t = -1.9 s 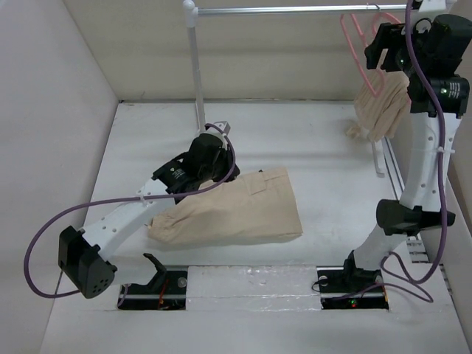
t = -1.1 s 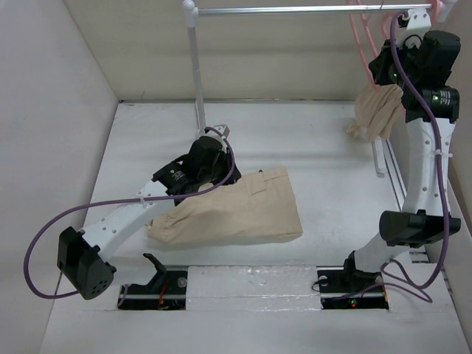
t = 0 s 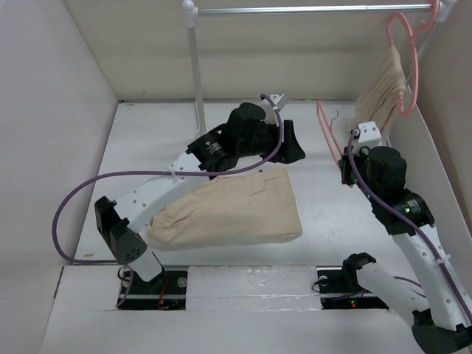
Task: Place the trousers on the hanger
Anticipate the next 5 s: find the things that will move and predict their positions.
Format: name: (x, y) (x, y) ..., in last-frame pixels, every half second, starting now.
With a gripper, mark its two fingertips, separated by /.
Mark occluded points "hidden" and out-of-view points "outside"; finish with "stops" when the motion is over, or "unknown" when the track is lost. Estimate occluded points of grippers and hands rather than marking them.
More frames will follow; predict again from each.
pink hanger with metal hook: (334, 141) (322, 174) (321, 181) (317, 180) (311, 175) (302, 194) (299, 202) (297, 208) stops
robot's left gripper: (291, 152)/(305, 155) (309, 173)/(324, 176) (304, 174)/(318, 173) (308, 176)/(322, 172) (316, 177)/(318, 176) (304, 195)/(306, 194) (293, 207)/(295, 207) (300, 210)/(302, 209) (295, 210)/(297, 209) (303, 209)/(305, 208) (299, 210)/(301, 209)
robot's right gripper: (341, 159)/(342, 159) (325, 195)/(325, 195) (326, 193)/(326, 193) (320, 193)/(321, 193) (315, 195)/(315, 195) (309, 201)/(317, 198) (305, 206)/(305, 206) (300, 198)/(303, 198) (300, 189)/(303, 189) (293, 194)/(299, 193) (291, 192)/(297, 191)

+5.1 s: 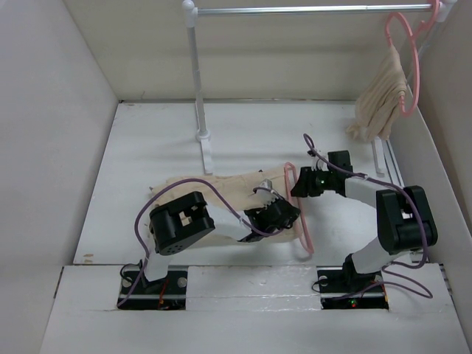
beige trousers: (230, 209) (230, 209) (240, 205) (247, 199) (244, 200) (241, 201) (243, 201) (254, 200) (256, 200) (262, 198) (275, 176)
pink hanger with metal hook: (297, 208) (295, 208) (294, 208) (279, 201) (276, 202) (273, 204) (270, 204) (256, 204) (253, 203) (262, 190) (282, 159)
robot's left gripper: (297, 211)/(299, 210) (296, 212)/(297, 211) (293, 211)/(295, 210) (276, 205)/(278, 204) (273, 205)/(275, 205) (274, 205)/(276, 205) (272, 206)/(274, 206) (255, 204)/(257, 204) (253, 203)/(255, 202) (262, 190)/(265, 190) (284, 147)/(286, 146)
robot's right gripper: (290, 194)/(296, 193) (285, 197)/(289, 197) (305, 191)/(305, 191) (316, 193)/(316, 193) (300, 185)/(316, 186) (291, 219)/(303, 222) (290, 217)/(290, 217) (316, 212)/(316, 212) (321, 214)/(321, 214) (317, 195)/(332, 196) (292, 185)/(301, 178)

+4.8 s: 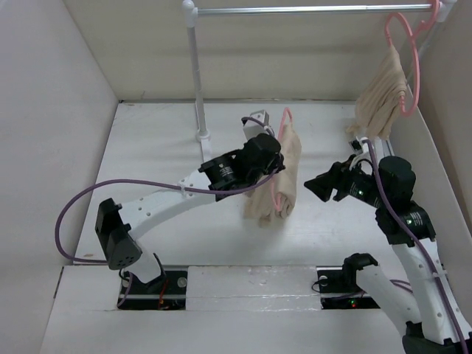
beige trousers: (274, 176) (276, 177) (279, 160) (272, 169) (278, 176) (300, 164) (341, 122) (375, 102) (362, 98) (358, 92) (355, 88)
pink hanger with metal hook: (280, 159) (285, 161) (280, 150) (278, 146) (282, 138) (299, 122) (354, 74) (397, 46) (391, 44) (388, 48) (380, 50)
robot's left gripper: (279, 157)/(282, 156) (285, 157)/(287, 157) (285, 158)/(288, 158) (285, 155)/(299, 153) (266, 136)/(284, 132) (245, 140)/(261, 136) (251, 157)/(268, 156) (253, 163)/(269, 162) (254, 164)/(271, 165) (256, 167)/(273, 168) (257, 168)/(275, 169)
robot's right gripper: (304, 182)/(315, 176) (274, 188)/(282, 181) (269, 196)/(270, 195) (277, 187)/(278, 187) (298, 154)/(298, 154) (313, 131)/(313, 131) (367, 79)/(367, 79) (400, 55)/(401, 55) (390, 53)/(390, 53) (380, 62)/(381, 62) (373, 60)/(405, 64)

